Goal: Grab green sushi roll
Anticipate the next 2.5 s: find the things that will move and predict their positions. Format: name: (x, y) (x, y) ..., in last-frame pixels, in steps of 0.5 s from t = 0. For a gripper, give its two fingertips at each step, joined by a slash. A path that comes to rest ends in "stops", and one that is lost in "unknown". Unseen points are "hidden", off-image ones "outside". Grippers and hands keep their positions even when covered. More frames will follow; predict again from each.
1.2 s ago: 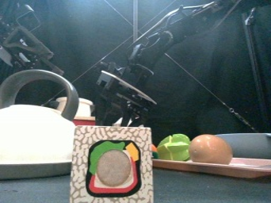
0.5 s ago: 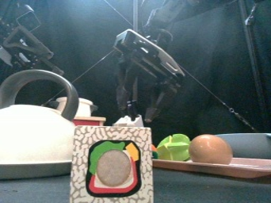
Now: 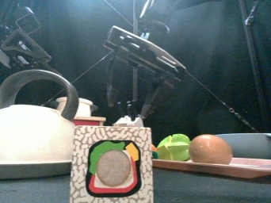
right gripper: (111, 106)/(142, 119) (101, 121)/(138, 131) (96, 132)/(138, 142) (92, 143)/(138, 153) (91, 147)/(135, 156) (94, 149)/(125, 156)

